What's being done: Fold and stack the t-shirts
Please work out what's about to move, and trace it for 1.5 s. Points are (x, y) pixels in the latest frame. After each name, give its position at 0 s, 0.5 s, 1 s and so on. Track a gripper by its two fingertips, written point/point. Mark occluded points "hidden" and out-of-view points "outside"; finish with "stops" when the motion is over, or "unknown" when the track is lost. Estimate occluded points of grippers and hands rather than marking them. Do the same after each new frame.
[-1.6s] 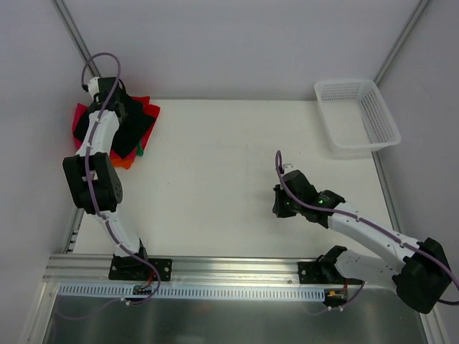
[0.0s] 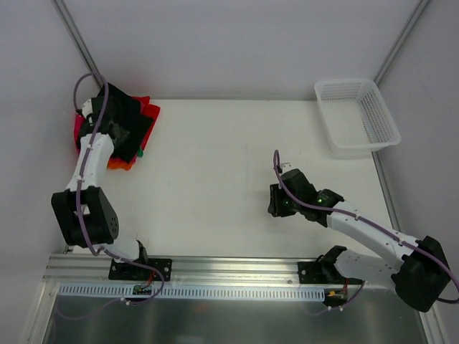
robot's left gripper: (118, 143)/(121, 140) (166, 176)/(189, 169) (196, 202)/(217, 204) (203, 201)/(224, 205)
robot's right gripper: (269, 209)/(275, 208) (263, 208)/(285, 204) (264, 205)/(287, 201) (262, 201)/(285, 196)

